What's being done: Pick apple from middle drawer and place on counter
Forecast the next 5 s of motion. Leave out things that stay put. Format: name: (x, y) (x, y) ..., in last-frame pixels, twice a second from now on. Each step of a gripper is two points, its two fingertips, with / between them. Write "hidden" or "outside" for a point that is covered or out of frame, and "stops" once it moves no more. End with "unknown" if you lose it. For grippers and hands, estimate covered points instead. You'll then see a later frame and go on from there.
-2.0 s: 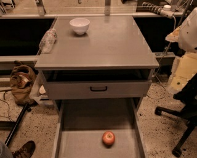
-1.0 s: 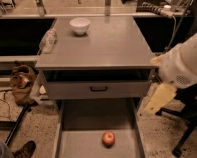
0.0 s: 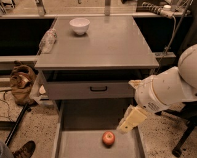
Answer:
robot gripper with yellow fingers: (120, 131)/(129, 82) (115, 139)/(124, 94) (112, 144)/(121, 101) (109, 148)/(118, 107) (105, 155)/(116, 116) (104, 154)/(115, 119) (103, 148)/(114, 116) (103, 148)/(114, 117) (103, 148)/(116, 117) (105, 148)/(119, 119) (105, 148)/(119, 121)

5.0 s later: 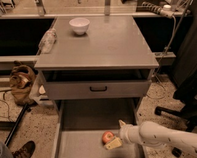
red apple: (109, 138) (109, 138) (109, 138) (109, 138) (109, 138) (109, 138) (109, 138) (105, 137) (102, 128) (97, 120) (88, 112)
robot gripper with yellow fingers: (105, 148)/(119, 121) (104, 148)/(116, 121) (104, 149)/(115, 123) (103, 151)/(114, 124) (102, 152)/(113, 126) (101, 152)/(112, 126) (100, 150)/(110, 128) (100, 143)/(106, 129) (95, 133)/(102, 121) (90, 125)/(97, 112) (80, 117)/(89, 104)

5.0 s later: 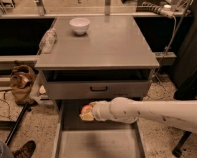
red apple: (88, 112) (90, 110) (92, 101) (94, 88) (96, 75) (98, 67) (100, 59) (102, 45) (104, 30) (99, 33) (97, 39)
robot gripper with yellow fingers: (80, 117)/(89, 104) (82, 115)/(91, 103) (84, 106)/(93, 93) (85, 93)/(95, 79) (87, 80)/(96, 64) (89, 72)/(98, 57) (91, 64)/(100, 49) (93, 49)/(102, 35) (95, 35)/(105, 21) (90, 37)/(100, 24) (88, 43)/(97, 32)

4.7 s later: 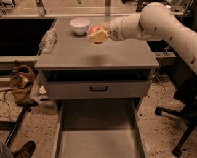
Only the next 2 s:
red apple: (98, 35) (96, 42) (95, 47) (95, 50) (95, 50)
robot gripper with yellow fingers: (88, 38)/(98, 27) (88, 45)/(97, 34) (87, 50)/(95, 40) (87, 52)/(95, 43) (87, 52)/(95, 43)

